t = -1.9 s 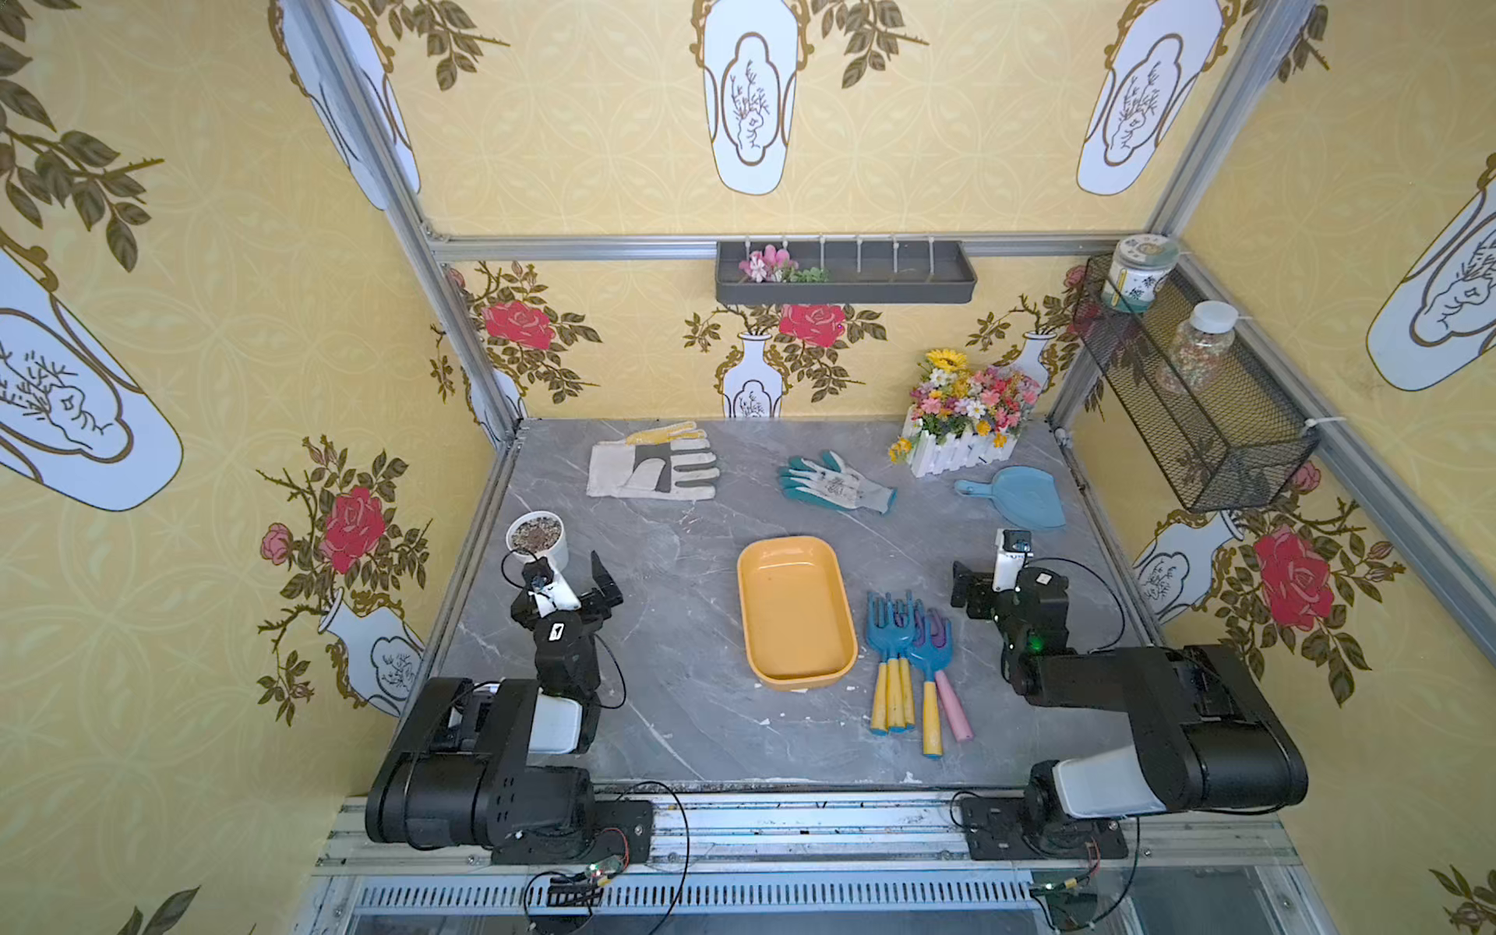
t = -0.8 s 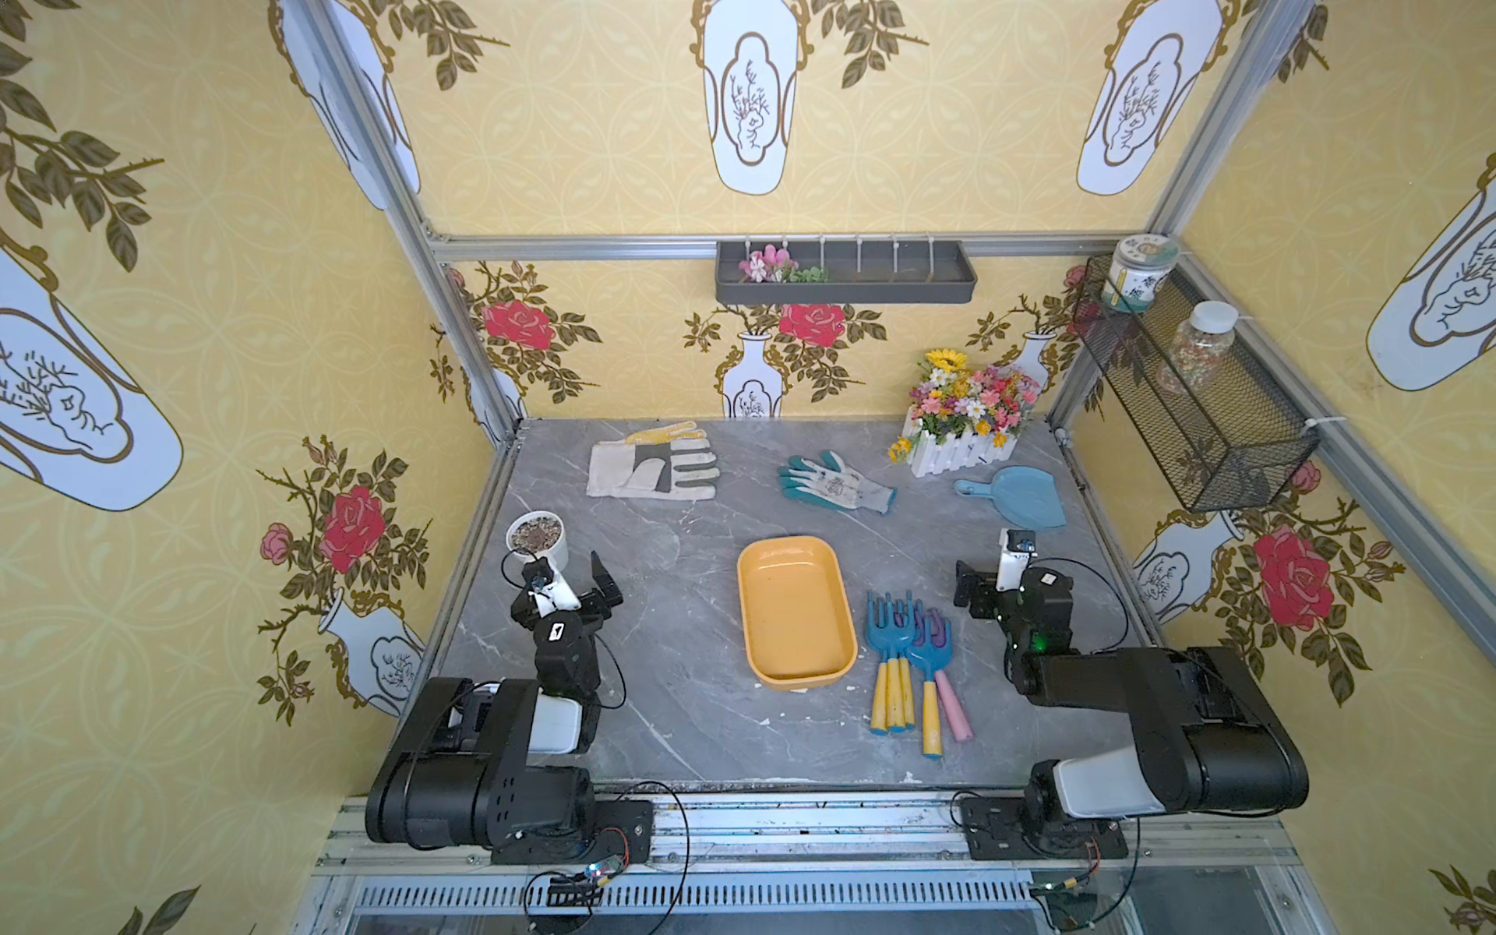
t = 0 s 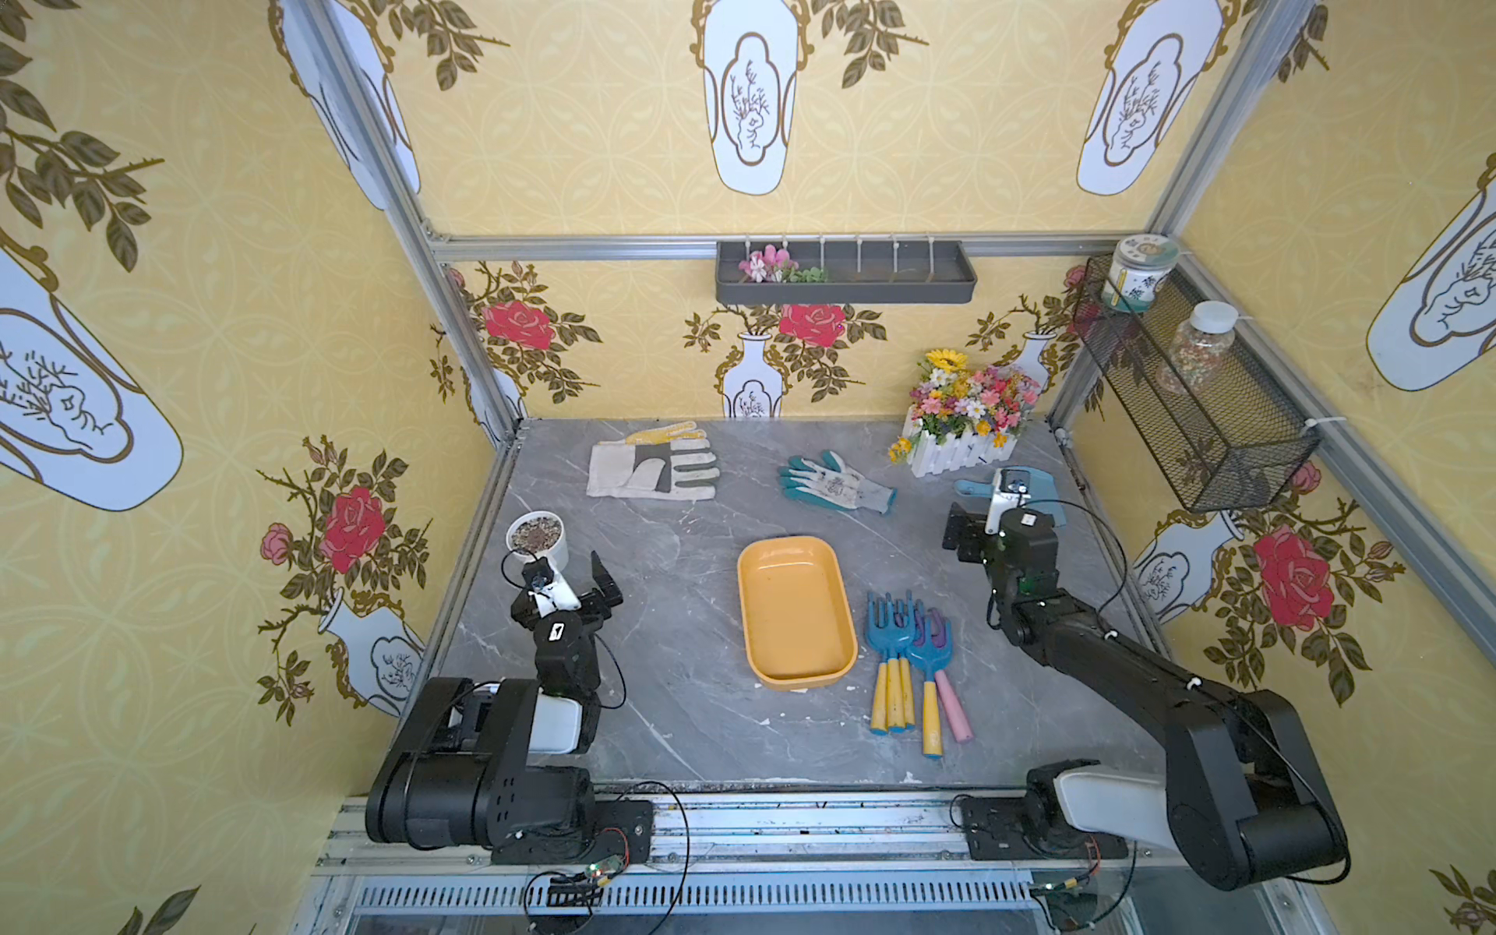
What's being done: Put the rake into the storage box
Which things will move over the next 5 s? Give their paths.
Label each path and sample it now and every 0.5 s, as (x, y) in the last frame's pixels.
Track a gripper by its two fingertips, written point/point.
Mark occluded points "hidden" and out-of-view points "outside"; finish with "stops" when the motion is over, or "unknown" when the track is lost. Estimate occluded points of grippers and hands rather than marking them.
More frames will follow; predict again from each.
blue rake with yellow handle: (891, 657) (891, 657) (891, 657) (891, 657) (895, 658) (897, 652) (899, 641) (896, 582) (878, 561) (861, 554) (854, 558)
robot's left gripper: (534, 577)/(593, 555) (536, 575)/(595, 554) (643, 463)/(707, 462) (762, 501)/(820, 508) (765, 503)/(824, 506) (765, 500)/(825, 502) (759, 502)/(819, 504) (794, 502)/(851, 510) (800, 506)/(856, 517) (818, 523)/(869, 535) (859, 524)/(862, 524)
robot's right gripper: (954, 506)/(1013, 511) (871, 588)/(923, 579) (881, 631)/(902, 625) (884, 669)/(901, 665) (891, 674)/(903, 671) (892, 673)/(906, 670) (896, 680)/(907, 678) (887, 610)/(900, 609) (869, 579)/(881, 580) (849, 581)/(859, 581) (840, 592)/(850, 592)

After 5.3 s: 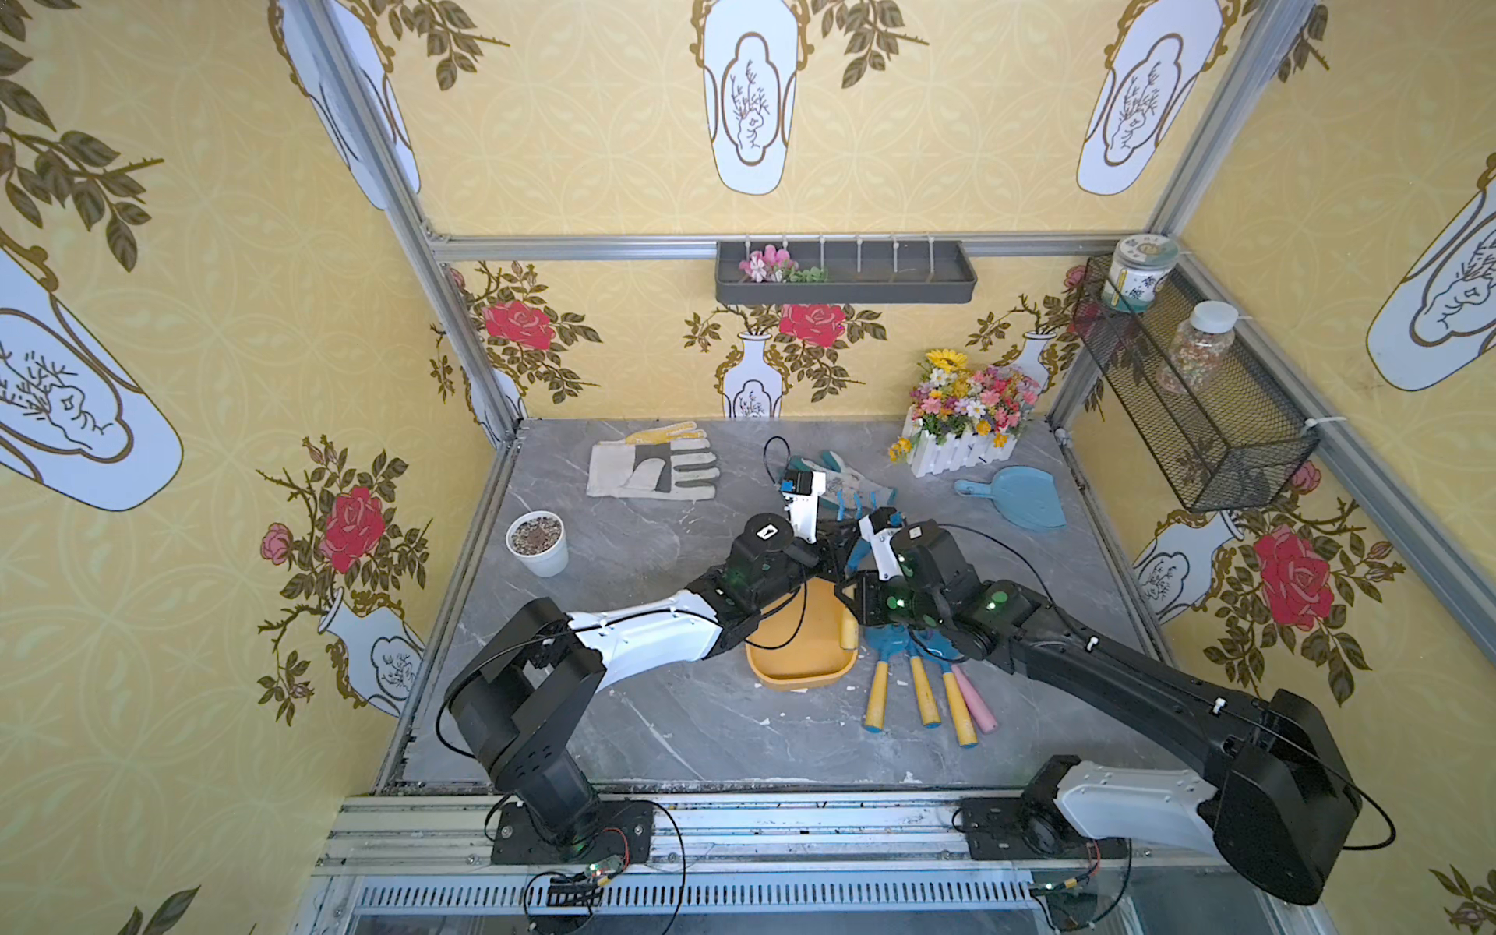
blue rake with yellow handle: (851, 561) (810, 562) (804, 584) (804, 611) (806, 622) (810, 626) (804, 628) stops
blue rake with yellow handle: (881, 659) (881, 659) (881, 659) (881, 659) (881, 659) (881, 659) (881, 659) (882, 660) (886, 662) (878, 642) (876, 598)
robot's left gripper: (856, 523)/(859, 523) (800, 520)/(803, 520) (804, 542)/(807, 541) (806, 567)/(809, 567) (807, 583)/(810, 583) (810, 584)/(824, 582) (797, 562)/(823, 558) (772, 544)/(801, 540) (771, 546)/(799, 542) (778, 545)/(806, 541) (803, 534)/(832, 533)
robot's right gripper: (838, 589)/(848, 588) (830, 580)/(869, 579) (840, 584)/(880, 584) (847, 590)/(886, 591) (848, 591)/(887, 593) (856, 600)/(896, 603) (872, 625)/(913, 627) (873, 658)/(906, 658) (876, 684)/(899, 684) (875, 667)/(886, 666) (880, 613)/(891, 613)

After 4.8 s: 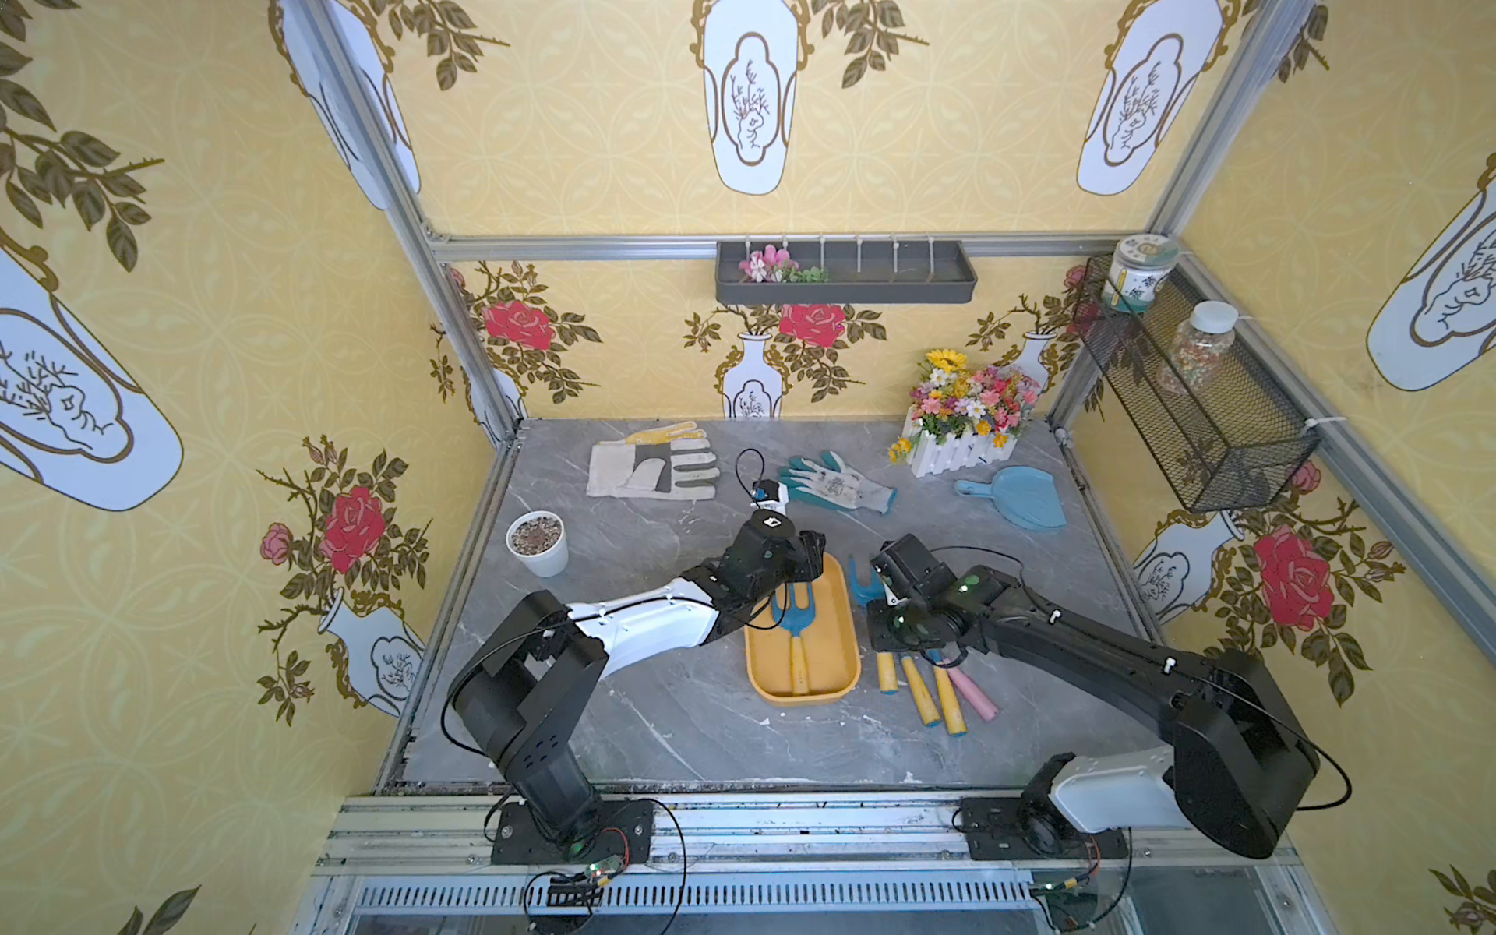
blue rake with yellow handle: (877, 617) (874, 570) (837, 563) (832, 563) (820, 615) (817, 623) stops
robot's left gripper: (793, 540)/(823, 538) (825, 537)/(852, 538) (833, 543)/(854, 543) (838, 546)/(841, 546) (831, 596)/(834, 596) (825, 605)/(828, 605) (827, 610)/(831, 610) (829, 608)/(832, 608) (817, 611)/(833, 614) (802, 599)/(820, 601) (793, 577)/(803, 578)
robot's right gripper: (873, 633)/(884, 632) (867, 588)/(878, 588) (830, 580)/(840, 579) (823, 577)/(842, 576) (833, 581)/(860, 582) (834, 581)/(861, 582) (837, 580)/(864, 581) (842, 587)/(870, 587) (841, 591)/(869, 592) (839, 594)/(867, 595) (858, 594)/(884, 596)

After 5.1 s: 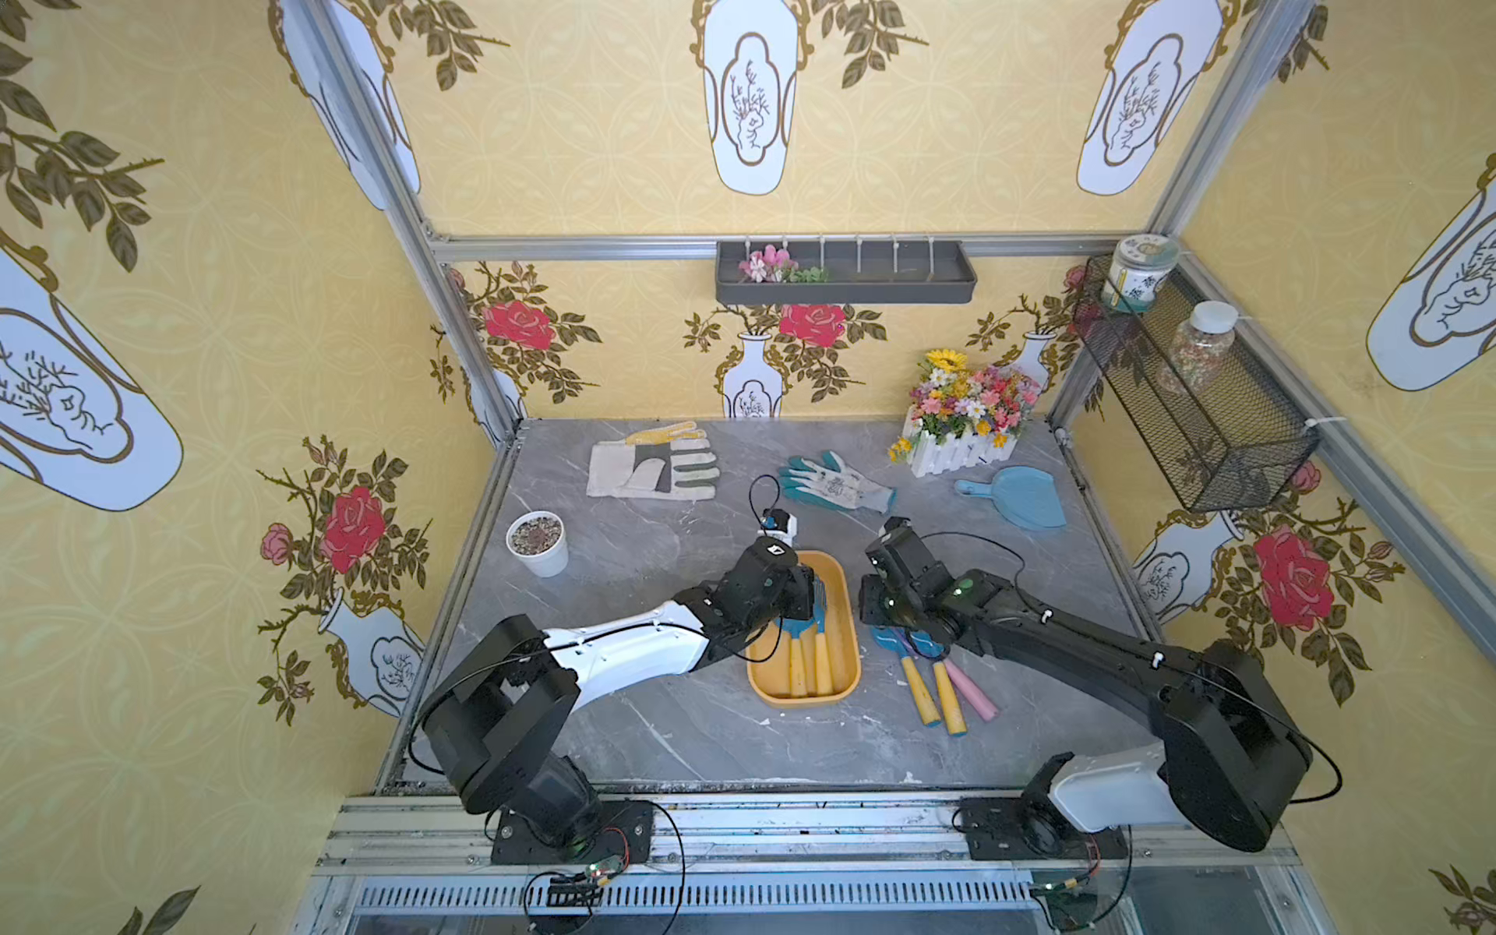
blue rake with yellow handle: (937, 664) (937, 664) (937, 664) (937, 664) (937, 664) (937, 664) (926, 634) (906, 580) (866, 539) (844, 537) (842, 550)
robot's left gripper: (808, 577)/(809, 577) (828, 583)/(830, 583) (809, 599)/(810, 599) (807, 588)/(810, 589) (801, 586)/(814, 588) (800, 585)/(815, 587) (799, 578)/(822, 582) (805, 538)/(838, 542) (821, 526)/(851, 529) (830, 529)/(857, 532) (854, 535)/(856, 536)
robot's right gripper: (860, 595)/(882, 597) (861, 596)/(880, 597) (861, 596)/(881, 597) (892, 605)/(925, 612) (922, 660)/(954, 665) (930, 687)/(955, 690) (932, 674)/(945, 675) (897, 602)/(910, 604) (850, 561)/(860, 562) (827, 567)/(833, 568) (829, 577)/(835, 578)

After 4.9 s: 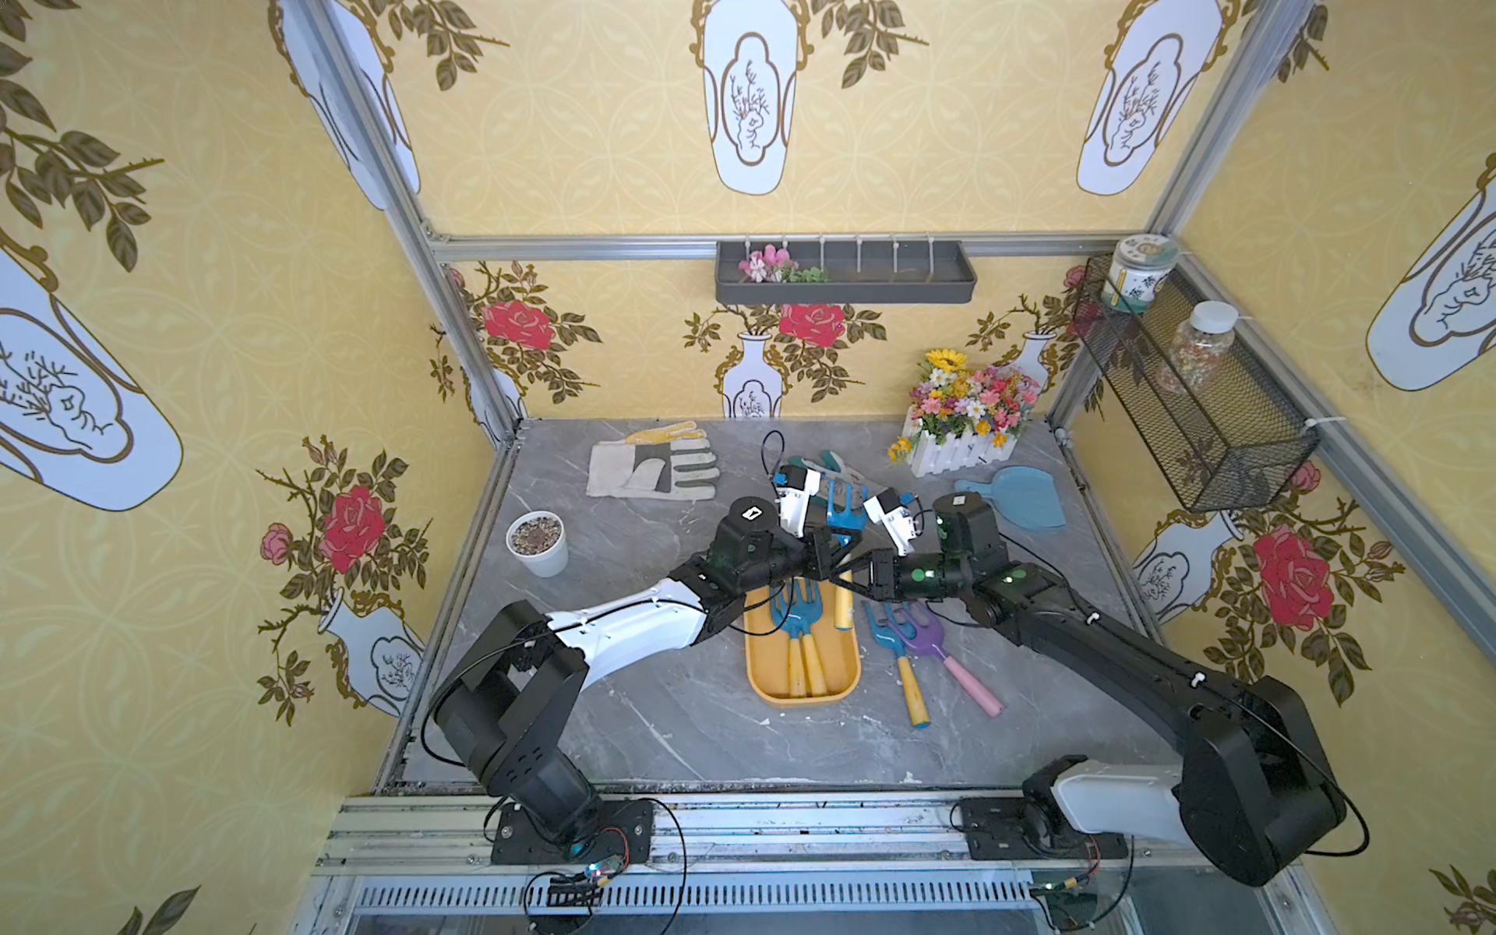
blue rake with yellow handle: (844, 549) (832, 556) (827, 554) (827, 556) (832, 561) (834, 568) (836, 573) (823, 604) (814, 622) stops
robot's left gripper: (856, 535)/(856, 535) (839, 546)/(844, 546) (837, 544)/(841, 544) (839, 544)/(843, 544) (838, 549)/(844, 549) (841, 559)/(846, 560) (832, 565)/(846, 567) (831, 578)/(835, 578) (820, 613)/(825, 613) stops
robot's right gripper: (829, 577)/(835, 578) (828, 566)/(845, 569) (820, 585)/(839, 585) (817, 595)/(822, 595) (819, 599)/(828, 598) (823, 607)/(832, 606) (822, 611)/(832, 610) (817, 603)/(841, 599) (830, 591)/(856, 589) stops

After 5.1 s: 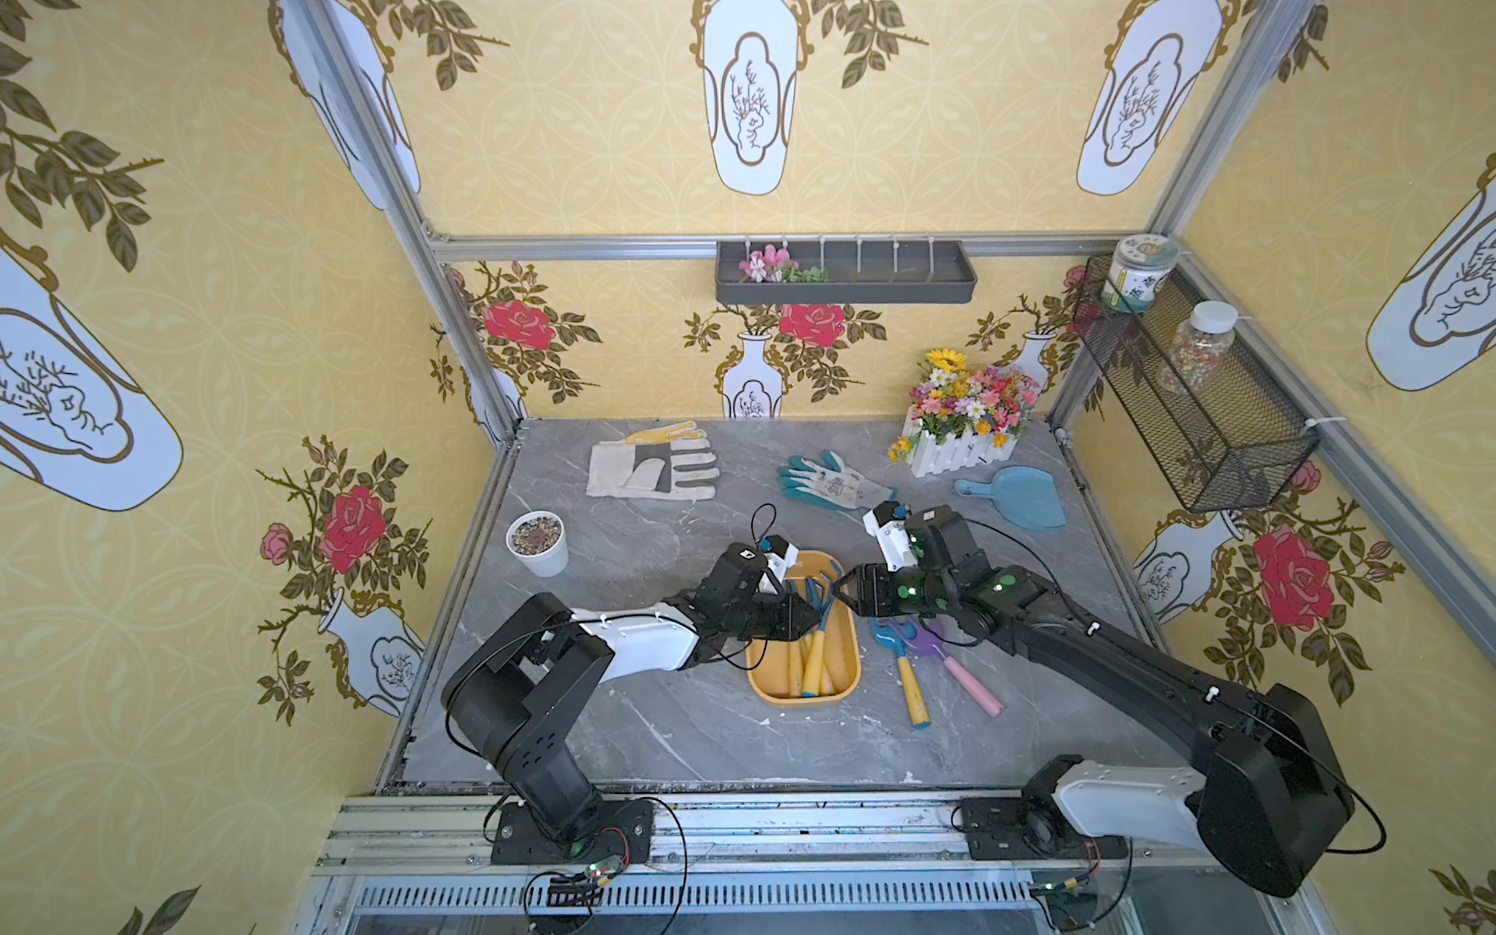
purple rake with pink handle: (949, 659) (949, 659) (949, 659) (949, 659) (949, 659) (949, 659) (949, 659) (949, 659) (947, 659) (938, 648) (923, 619)
robot's left gripper: (812, 617)/(820, 617) (802, 602)/(803, 602) (791, 576)/(798, 576) (789, 576)/(796, 575) (789, 577)/(797, 577) (790, 575)/(805, 573) (793, 569)/(813, 568) stops
robot's right gripper: (833, 589)/(859, 587) (841, 594)/(846, 594) (830, 607)/(839, 607) (808, 603)/(817, 602) (790, 608)/(798, 607) (838, 604)/(861, 601) (893, 654)/(925, 653) (930, 652)/(964, 656) (934, 667)/(965, 673) (936, 669)/(942, 670) (917, 626)/(928, 629)

